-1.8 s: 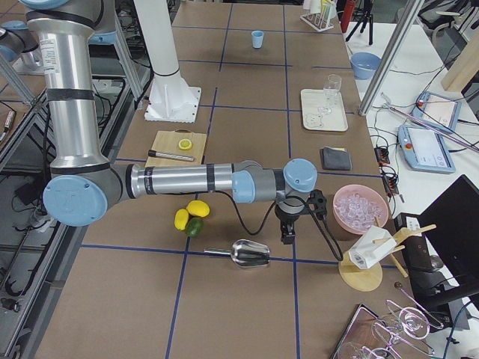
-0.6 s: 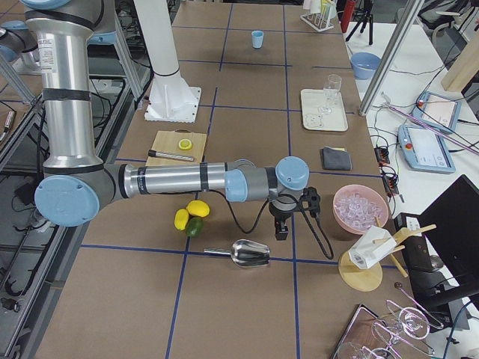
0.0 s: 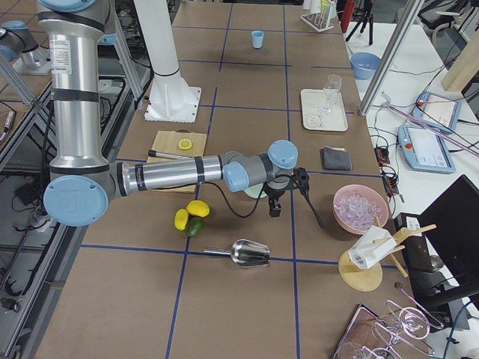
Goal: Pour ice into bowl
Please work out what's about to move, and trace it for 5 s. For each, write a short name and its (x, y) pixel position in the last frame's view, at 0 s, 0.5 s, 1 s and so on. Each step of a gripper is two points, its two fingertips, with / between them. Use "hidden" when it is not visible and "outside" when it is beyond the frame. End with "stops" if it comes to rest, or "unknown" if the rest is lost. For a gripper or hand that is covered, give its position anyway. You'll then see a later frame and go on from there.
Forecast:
light green bowl: (257, 186) (257, 186) (257, 186) (257, 186) (258, 172) (258, 135) (259, 98) (257, 89) (255, 86) stops
robot's right gripper: (268, 190)/(271, 212) (261, 178)/(260, 198) (257, 185)/(256, 204) (254, 193)/(253, 202) (256, 181)/(256, 182) (256, 137)/(255, 138) (252, 103)/(251, 104) (250, 92)/(250, 92) (250, 91)/(249, 93) (258, 88)/(251, 100) (258, 127)/(253, 143)

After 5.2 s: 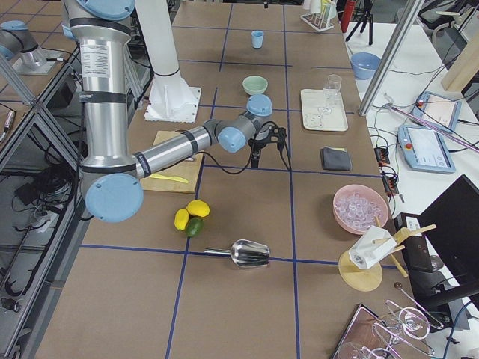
robot's left gripper: (269, 1)/(265, 6) (261, 9)/(257, 12) (258, 10)/(254, 14) (254, 18)/(253, 22) (253, 21)/(250, 28) (252, 22)/(249, 30) (251, 26)/(250, 34) (252, 28)/(250, 37) (252, 35)/(250, 44) (254, 35)/(252, 43) (255, 35)/(255, 43)
robot's right gripper: (258, 144)/(255, 161) (256, 165)/(255, 184) (256, 167)/(255, 186) (256, 166)/(255, 185) (256, 166)/(255, 186) (256, 167)/(255, 186) (257, 166)/(256, 185) (256, 165)/(255, 184) stops

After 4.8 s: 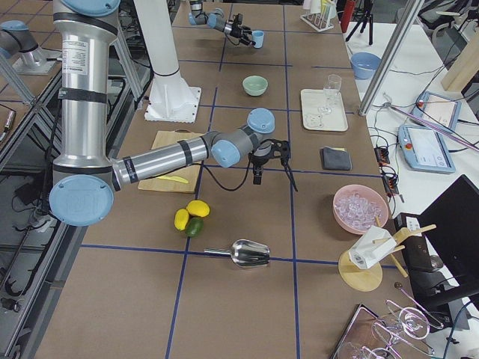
light blue cup: (257, 39) (258, 39) (258, 39) (259, 39) (260, 38) (261, 37) (260, 38) (259, 42) (256, 51) (254, 58) (254, 62)
robot's left gripper: (255, 34)/(254, 43) (256, 36)/(256, 44) (258, 37)/(258, 46) (260, 39)/(259, 47) (261, 39)/(261, 45) (264, 39)/(263, 45) (266, 40)/(264, 46) (266, 44)/(263, 50) (263, 50)/(259, 58) (263, 56)/(258, 67) (263, 56)/(258, 67)

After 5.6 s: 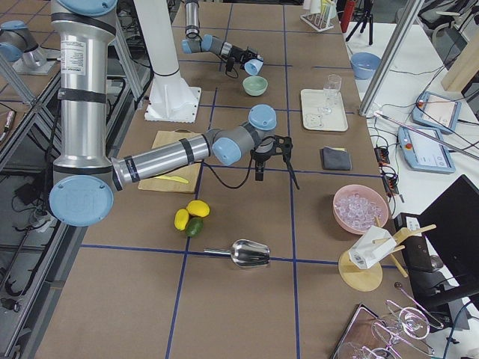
light blue cup: (253, 67) (254, 66) (255, 65) (256, 62) (257, 56) (256, 52) (256, 48) (255, 42) (254, 35) stops
robot's left gripper: (262, 60)/(258, 68) (263, 59)/(261, 65) (264, 57)/(262, 61) (265, 53)/(263, 59) (265, 49)/(262, 60) (264, 47)/(261, 58) (263, 49)/(260, 58) (261, 47)/(258, 56) (260, 38)/(257, 47) (258, 31)/(256, 39) (258, 33)/(256, 38)
robot's right gripper: (261, 158)/(259, 178) (261, 158)/(259, 178) (261, 159)/(259, 179) (261, 161)/(259, 180) (263, 159)/(261, 179) (267, 156)/(266, 176) (270, 153)/(269, 174) (270, 152)/(270, 172) (271, 150)/(270, 170) (271, 146)/(270, 166) (271, 145)/(270, 166)

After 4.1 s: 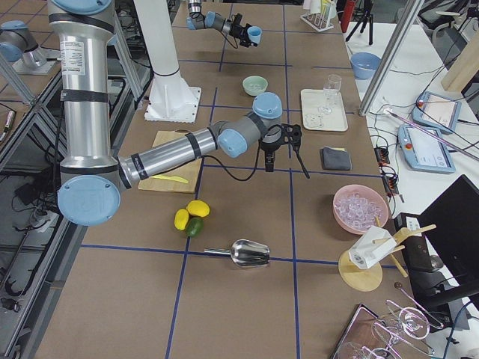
light blue cup: (254, 34) (253, 34) (253, 34) (253, 34) (255, 36) (258, 38) (260, 39) stops

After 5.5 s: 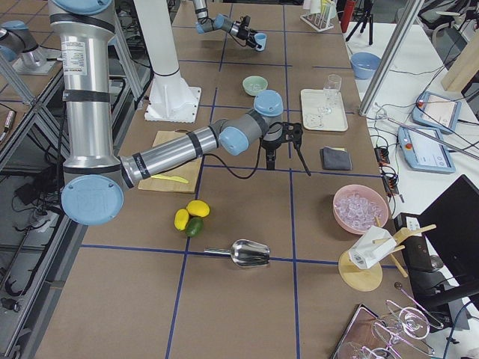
robot's left gripper: (262, 38)/(260, 46) (261, 39)/(259, 47) (260, 40)/(258, 47) (257, 40)/(255, 47) (254, 40)/(252, 47) (252, 36)/(250, 43) (251, 25)/(248, 32) (251, 21)/(247, 28) (260, 14)/(256, 22) (268, 14)/(264, 22) (276, 8)/(274, 15)
robot's right gripper: (272, 148)/(271, 168) (272, 148)/(271, 168) (272, 147)/(271, 168) (272, 147)/(271, 167) (272, 146)/(271, 167) (271, 146)/(271, 166) (271, 146)/(270, 166) (272, 145)/(271, 166) (275, 133)/(274, 153) (272, 106)/(268, 124) (262, 86)/(257, 102)

